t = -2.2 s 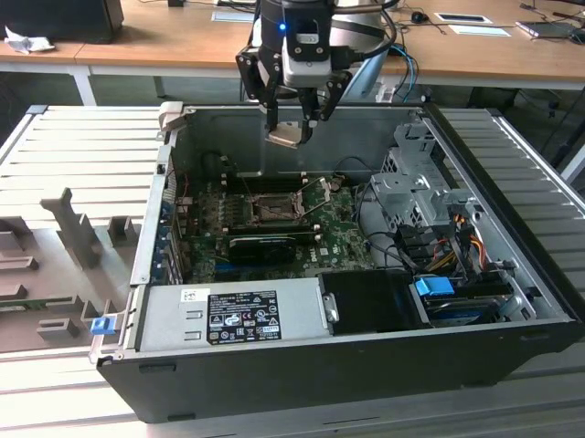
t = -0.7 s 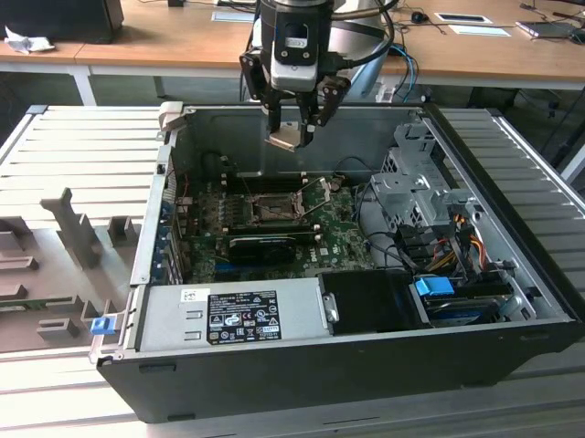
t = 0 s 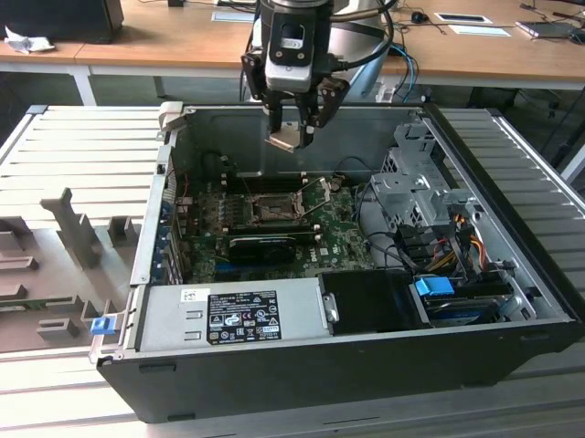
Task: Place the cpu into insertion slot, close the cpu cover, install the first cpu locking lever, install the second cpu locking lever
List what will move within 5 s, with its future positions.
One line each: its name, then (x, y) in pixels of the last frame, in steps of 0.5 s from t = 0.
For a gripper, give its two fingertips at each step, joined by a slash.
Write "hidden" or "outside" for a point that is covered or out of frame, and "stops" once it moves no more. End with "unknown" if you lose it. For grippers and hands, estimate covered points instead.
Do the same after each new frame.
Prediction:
silver square CPU: (288, 139) (288, 139) (288, 140) (288, 140) (288, 143) (288, 146) (288, 148) (287, 149) stops
gripper: (306, 150)/(279, 138) (306, 151)/(280, 139) (306, 152)/(281, 139) (305, 153)/(282, 139) (305, 158)/(283, 143) (304, 161)/(285, 144) (304, 163)/(286, 147) (304, 165)/(286, 148) stops

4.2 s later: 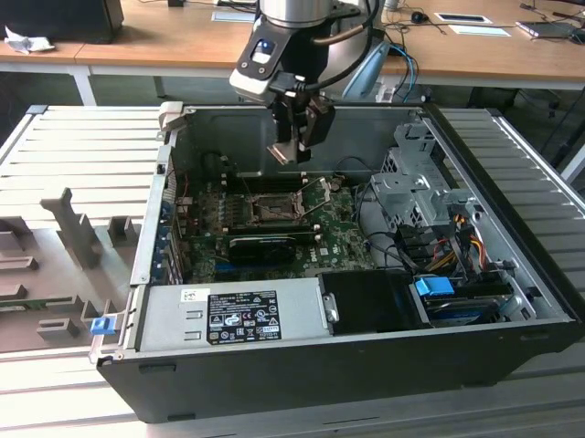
silver square CPU: (287, 151) (287, 152) (287, 153) (287, 154) (287, 155) (287, 156) (286, 157) (285, 159) stops
gripper: (303, 167)/(287, 150) (303, 168)/(288, 150) (302, 169)/(289, 151) (302, 170)/(290, 152) (301, 171)/(291, 152) (300, 173)/(292, 154) (299, 175)/(291, 156) stops

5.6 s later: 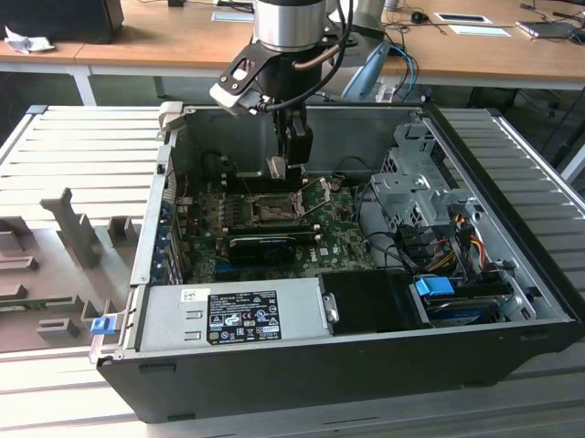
silver square CPU: (282, 167) (281, 170) (280, 174) (279, 176) (278, 178) (278, 181) (278, 184) (277, 187) (276, 189) (275, 192) (274, 195)
gripper: (295, 185)/(288, 165) (294, 190)/(289, 171) (292, 193)/(288, 174) (291, 193)/(287, 174) (291, 194)/(287, 175) (290, 198)/(286, 179) (290, 201)/(286, 181) (289, 203)/(285, 183) (287, 207)/(284, 187) (286, 210)/(283, 190) (285, 212)/(282, 193)

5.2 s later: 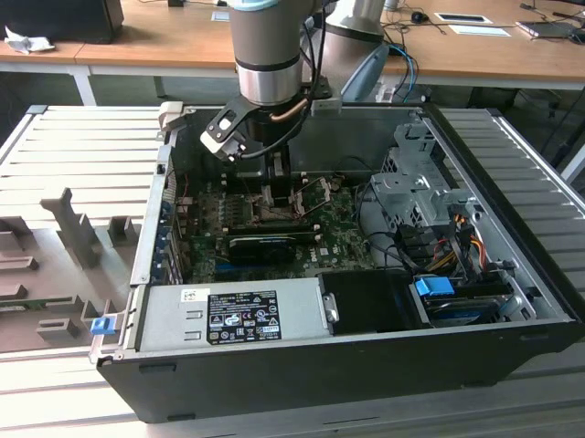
gripper: (285, 213)/(282, 194) (284, 219)/(280, 200) (283, 222)/(280, 203) stops

